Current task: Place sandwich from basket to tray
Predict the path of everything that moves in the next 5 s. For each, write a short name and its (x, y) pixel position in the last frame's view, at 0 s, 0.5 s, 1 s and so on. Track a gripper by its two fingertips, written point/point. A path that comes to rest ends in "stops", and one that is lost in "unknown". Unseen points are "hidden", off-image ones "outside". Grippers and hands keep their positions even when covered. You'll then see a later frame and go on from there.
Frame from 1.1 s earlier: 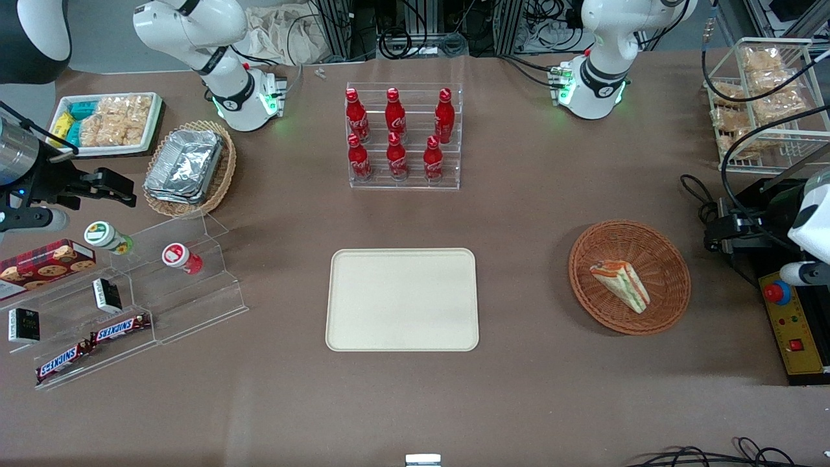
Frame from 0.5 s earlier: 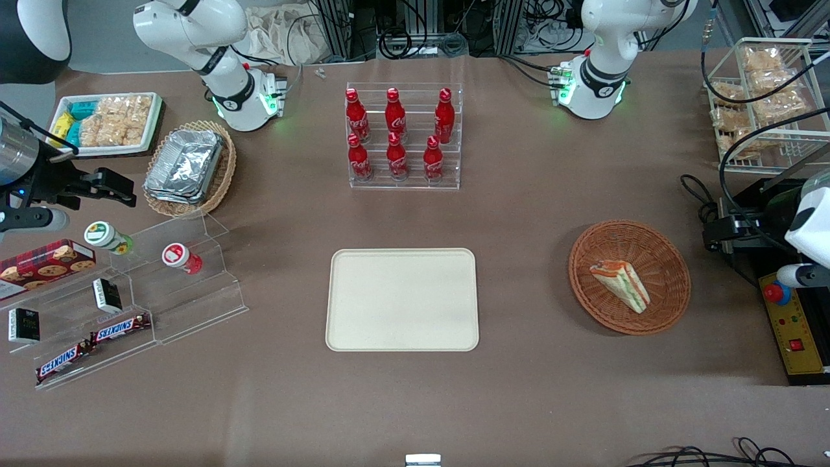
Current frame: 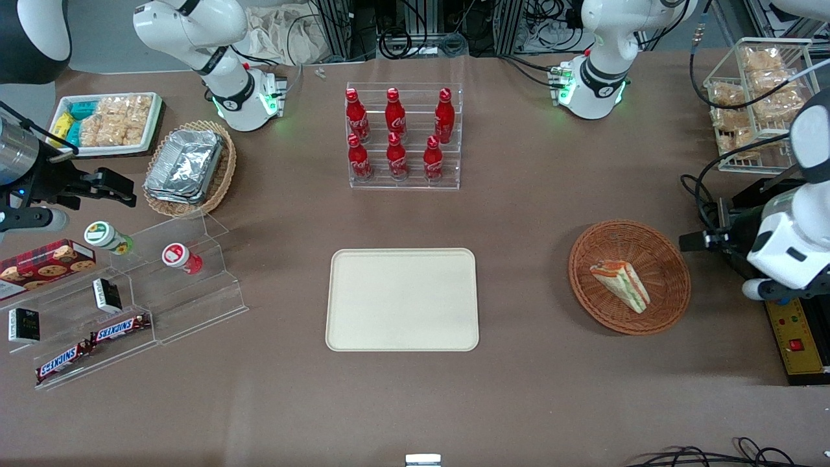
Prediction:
wrapped triangular sandwich: (621, 284) (621, 284) (621, 284) (621, 284) (621, 284) (624, 282) (661, 258) (656, 245) (546, 247) (476, 283) hidden
gripper: (683, 254)/(730, 248) (653, 273)/(690, 256) (635, 291)/(660, 266) (622, 301)/(643, 275) (616, 294)/(637, 271) (623, 287)/(632, 277) (663, 262)/(668, 257) (670, 240)/(677, 235) (537, 240)/(546, 240) (466, 272)/(473, 273) (455, 291)/(462, 291)

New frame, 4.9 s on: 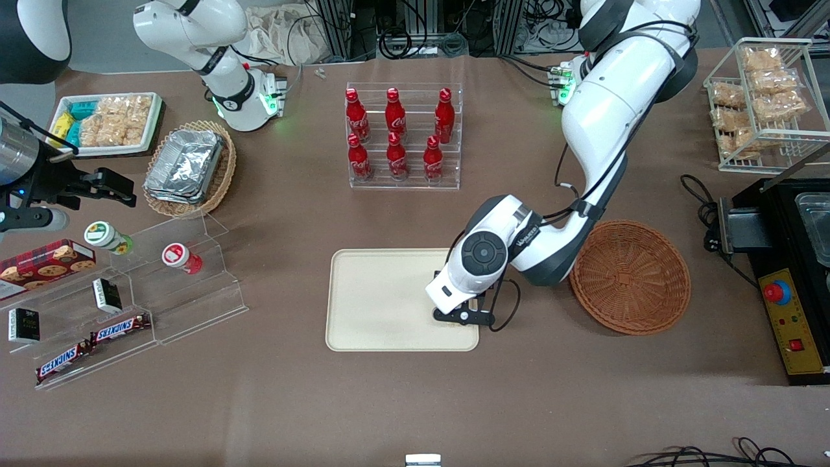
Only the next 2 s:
gripper: (455, 290)/(462, 290) (452, 294)/(470, 294) (456, 281)/(495, 277) (546, 255)/(596, 251) (654, 246)/(710, 239)

